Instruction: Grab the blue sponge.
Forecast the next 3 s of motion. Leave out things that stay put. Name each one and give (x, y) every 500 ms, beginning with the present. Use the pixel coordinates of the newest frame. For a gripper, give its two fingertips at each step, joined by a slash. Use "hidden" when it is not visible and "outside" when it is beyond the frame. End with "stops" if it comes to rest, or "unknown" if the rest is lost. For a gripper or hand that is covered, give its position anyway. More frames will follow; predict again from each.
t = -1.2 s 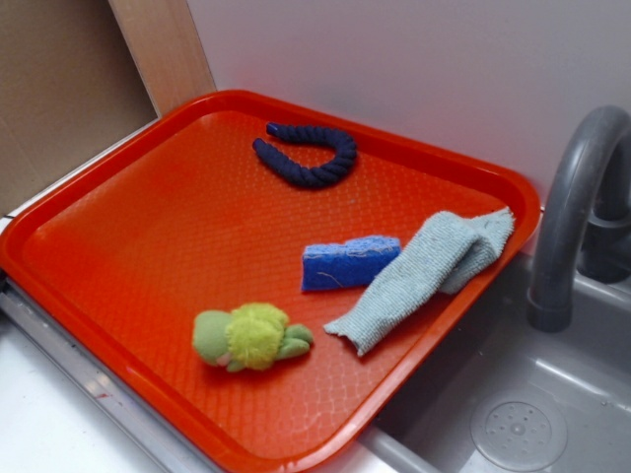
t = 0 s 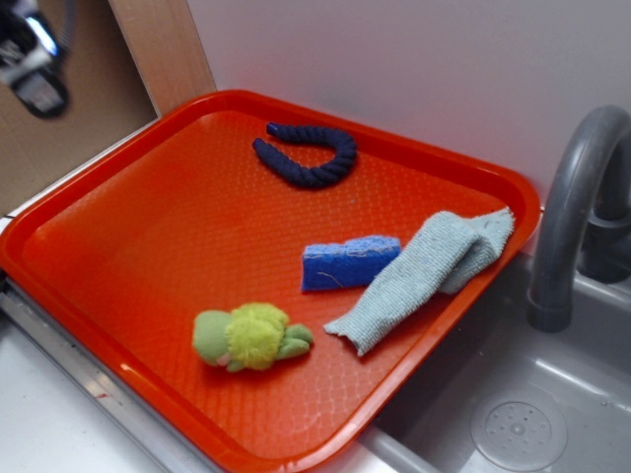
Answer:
blue sponge: (350, 263) (350, 263) (350, 263) (350, 265) (282, 195) (197, 108) (146, 55)
light blue cloth: (429, 270) (429, 270) (429, 270) (429, 271) (414, 259) (396, 243) (385, 234)
robot's right gripper: (61, 64)/(74, 106) (209, 142)/(212, 189) (300, 204)/(305, 257) (346, 260)/(348, 318) (334, 263)/(338, 295) (229, 127)/(245, 145) (92, 34)/(115, 43)

